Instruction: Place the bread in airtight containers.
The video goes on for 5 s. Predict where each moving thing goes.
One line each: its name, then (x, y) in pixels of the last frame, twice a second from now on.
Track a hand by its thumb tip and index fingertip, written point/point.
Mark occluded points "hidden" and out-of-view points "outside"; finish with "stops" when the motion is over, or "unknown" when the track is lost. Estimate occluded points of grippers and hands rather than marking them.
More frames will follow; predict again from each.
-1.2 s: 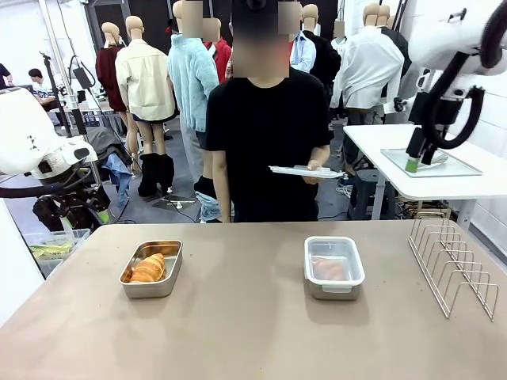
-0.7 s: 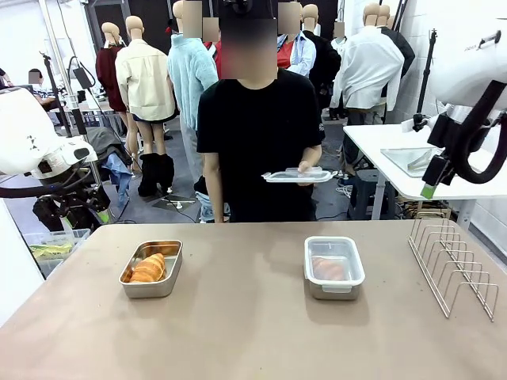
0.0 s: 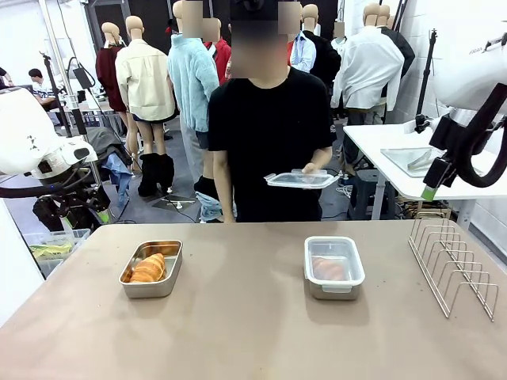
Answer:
clear plastic lid: (302, 180) (295, 180) (251, 179) (205, 188) (155, 239) (151, 260) stops
hand on the left: outside (262, 180)/(261, 187) (229, 177)/(223, 181) (190, 184)/(179, 187) (135, 238)/(119, 245) (131, 262)/(114, 268) (133, 260)/(110, 274) (133, 263)/(118, 279) (139, 263)/(127, 277) (159, 249)/(148, 256) (175, 231)/(169, 240)
hand on the right: (304, 172)/(305, 180) (305, 170)/(307, 184) (272, 169)/(263, 188) (232, 177)/(222, 199) (178, 230)/(190, 242) (173, 253)/(185, 264) (171, 253)/(185, 274) (163, 259)/(172, 280) (154, 264)/(155, 281) (137, 269)/(137, 284) (120, 276)/(129, 294)

